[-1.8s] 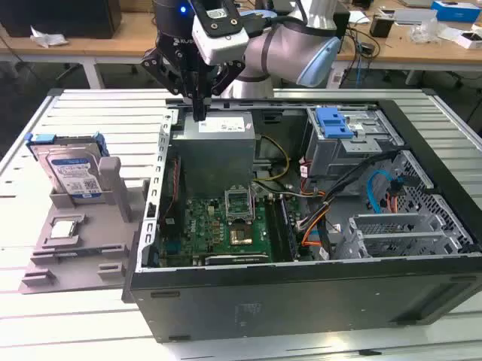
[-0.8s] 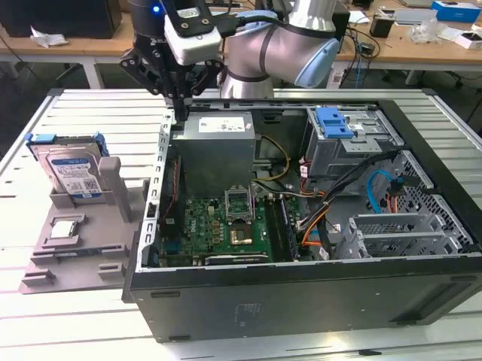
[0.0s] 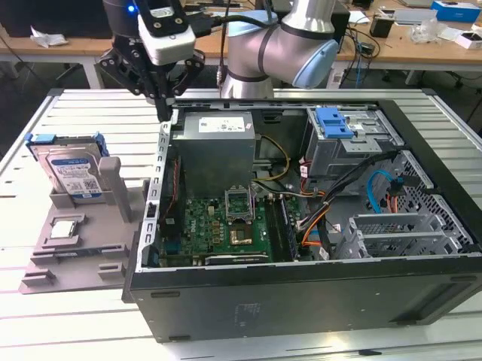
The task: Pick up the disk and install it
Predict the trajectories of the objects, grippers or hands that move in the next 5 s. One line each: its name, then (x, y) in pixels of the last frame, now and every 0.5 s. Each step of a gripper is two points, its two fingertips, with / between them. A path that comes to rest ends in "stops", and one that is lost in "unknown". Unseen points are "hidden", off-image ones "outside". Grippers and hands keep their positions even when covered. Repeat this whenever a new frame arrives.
gripper: (171, 119)/(171, 119) (157, 119)/(157, 119) (139, 119)/(139, 119) (125, 119)/(125, 119) (113, 119)/(113, 119) (98, 120)/(98, 120) (85, 120)/(85, 120) (72, 120)/(72, 120) (60, 120)/(60, 120) (49, 120)/(48, 120) (36, 120)/(36, 120)

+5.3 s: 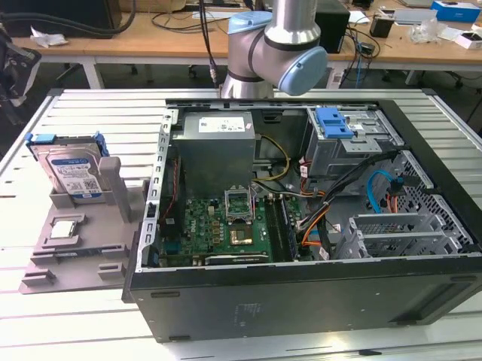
gripper: (27, 121)/(27, 121) (17, 121)/(17, 121) (5, 121)/(5, 121) outside outside outside outside outside outside outside outside

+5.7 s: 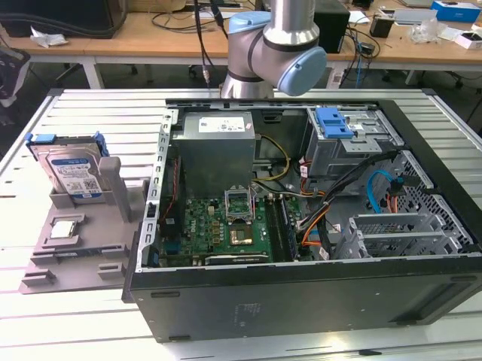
gripper: (16, 121)/(16, 121) (27, 121)/(27, 121) stops

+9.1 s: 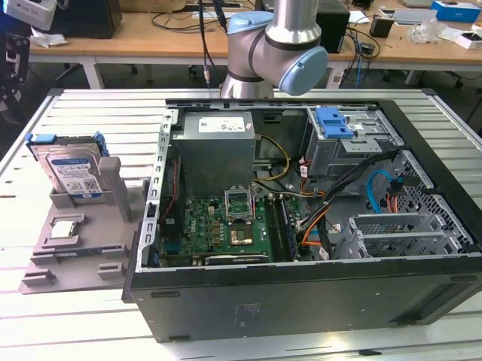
gripper: (20, 122)/(20, 122) (20, 122)/(20, 122) (19, 122)/(19, 122) (19, 123)/(19, 123) (18, 123)/(18, 123) (18, 123)/(18, 123) (19, 123)/(19, 123) (19, 123)/(19, 123) (19, 123)/(19, 123) (23, 118)/(15, 128) (25, 114)/(12, 131)

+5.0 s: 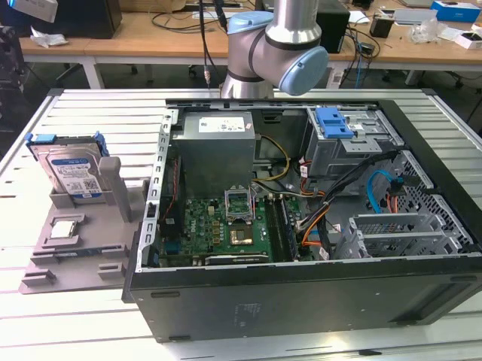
gripper: (25, 114)/(12, 131) (25, 114)/(13, 131) (28, 111)/(16, 128) (30, 107)/(19, 124) (32, 106)/(20, 123) (33, 109)/(22, 125) (35, 113)/(24, 130) (38, 118)/(27, 134) (41, 123)/(31, 139) (46, 127)/(36, 143) (55, 131)/(47, 147)

